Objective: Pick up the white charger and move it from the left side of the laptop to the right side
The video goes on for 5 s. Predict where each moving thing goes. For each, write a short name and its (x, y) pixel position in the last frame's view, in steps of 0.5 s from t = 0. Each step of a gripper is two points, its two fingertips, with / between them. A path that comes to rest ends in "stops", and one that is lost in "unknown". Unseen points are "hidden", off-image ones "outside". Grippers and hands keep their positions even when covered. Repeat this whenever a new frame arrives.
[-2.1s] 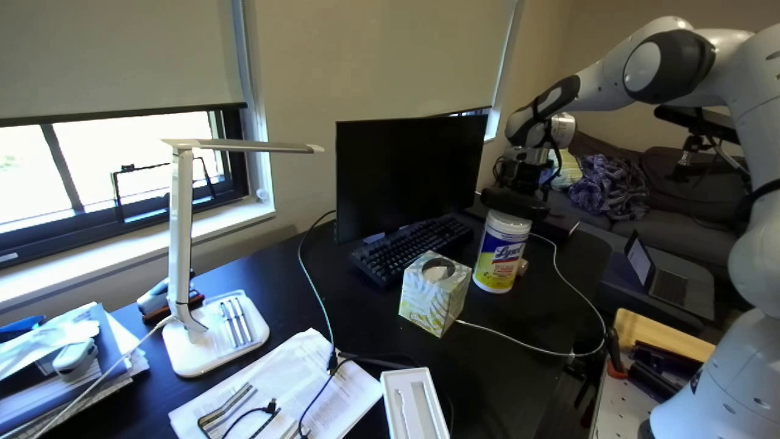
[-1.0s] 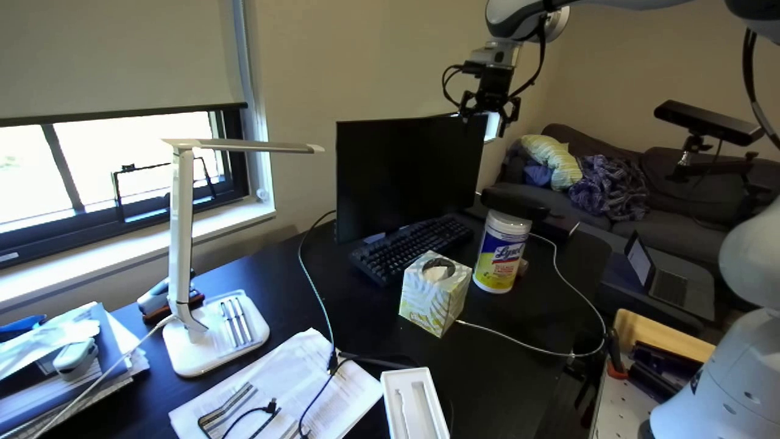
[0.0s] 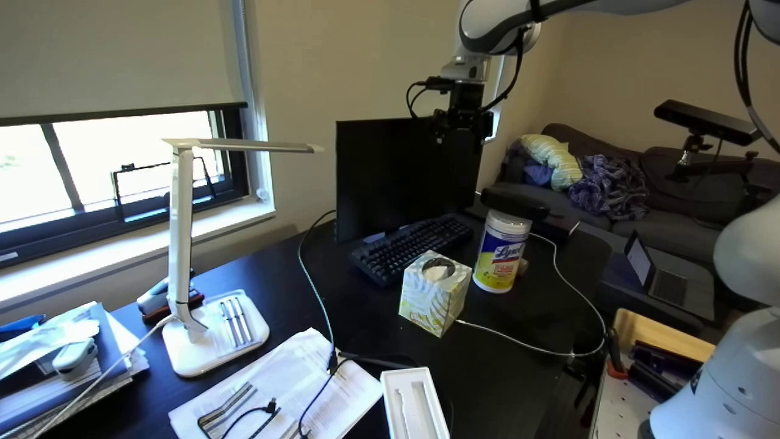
black robot gripper: (439, 144)/(478, 150) (434, 143)/(478, 151) (446, 160)/(493, 172) (454, 188)/(501, 208) (459, 220)/(506, 249) (459, 229)/(501, 263) (457, 231)/(493, 267) (448, 264)/(485, 297) (444, 272)/(481, 306) (451, 262)/(478, 297) (461, 249)/(475, 284)

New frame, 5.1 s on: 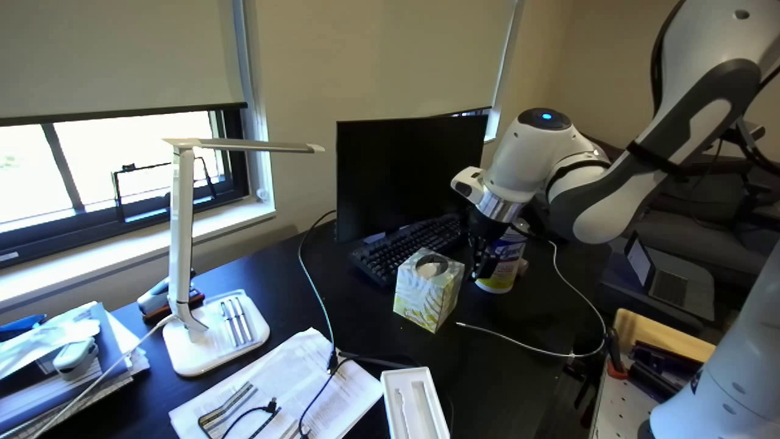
black robot gripper: (463, 245)/(474, 280) (474, 297)/(489, 333) (478, 308)/(494, 345) (482, 314)/(493, 341) (487, 327)/(490, 334) (488, 327)/(492, 339) (489, 327)/(494, 351) (489, 336)/(490, 346) (487, 335)/(488, 343) (484, 334)/(487, 340) (486, 331)/(488, 336)

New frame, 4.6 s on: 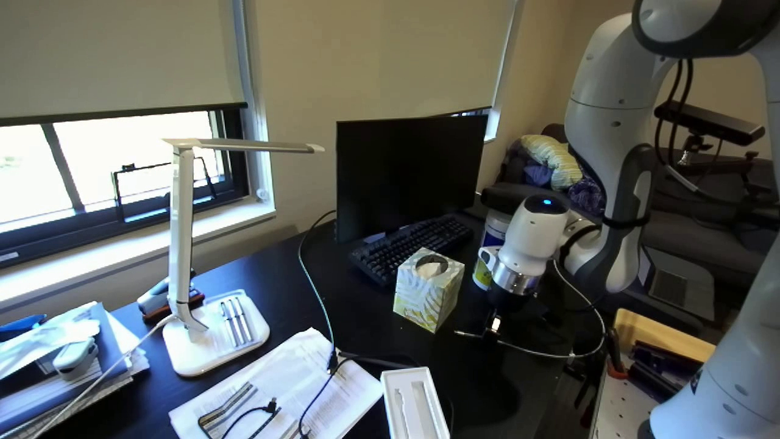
black robot gripper: (484, 334)/(486, 339) (486, 330)/(488, 335) (489, 326)/(491, 334) (494, 324)/(494, 344) (497, 330)/(497, 348) (498, 339)/(498, 347) (499, 335)/(500, 350) (501, 332)/(502, 352) (500, 336)/(501, 347) stops

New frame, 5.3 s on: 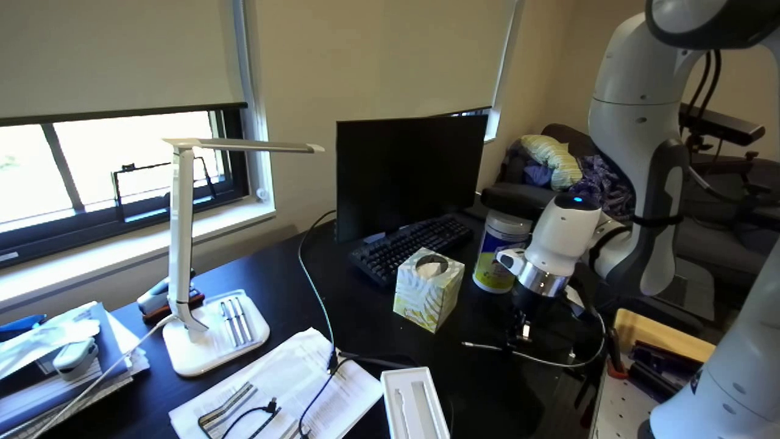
white charging cable: (564, 321) (569, 317) (574, 306) (574, 301) (573, 303) (571, 303) (569, 299) (552, 290) (527, 280) (514, 271) (508, 271)
black robot gripper: (507, 348)/(509, 352) (531, 328)/(533, 333) (559, 312)/(561, 317) (553, 301)/(556, 306) (524, 297)/(526, 302) (522, 303)/(525, 308) (516, 292)/(519, 297) (505, 285)/(508, 289) (476, 266)/(478, 271) (464, 250)/(467, 254) (464, 251)/(467, 256)

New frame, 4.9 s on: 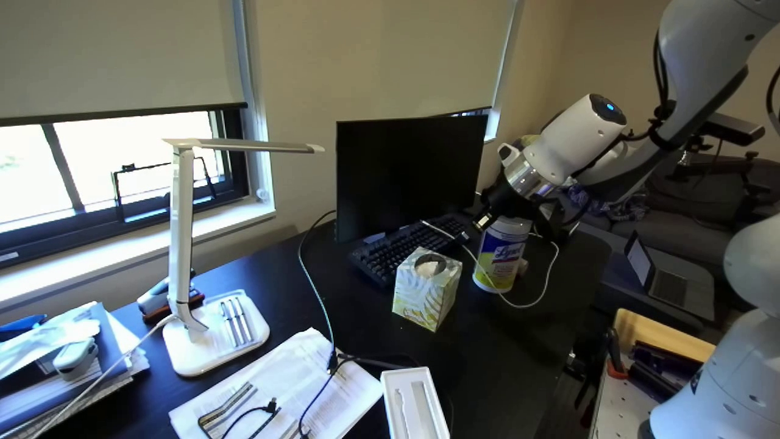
white charging cable: (506, 263) (514, 292) (518, 303) (517, 303) (518, 307) (524, 316) (535, 300) (551, 291) (575, 301) (585, 316) (585, 319)
black robot gripper: (458, 238)/(461, 243) (480, 288)/(483, 293) (489, 311)/(491, 316) (487, 313)/(490, 318) (489, 318)/(491, 323) (497, 331)/(500, 336) (503, 298)/(506, 303) (530, 276)/(532, 281) (580, 291)/(582, 296) (611, 319)/(614, 325) (606, 310)/(611, 327)

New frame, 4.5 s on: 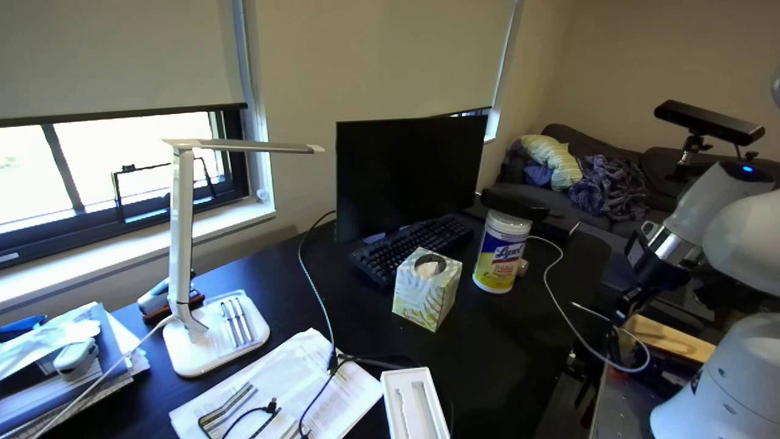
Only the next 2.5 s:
black robot gripper: (612, 320)/(614, 324) (606, 311)/(611, 327) (597, 300)/(604, 325) (565, 270)/(569, 296) (533, 271)/(534, 296) (514, 287)/(514, 311)

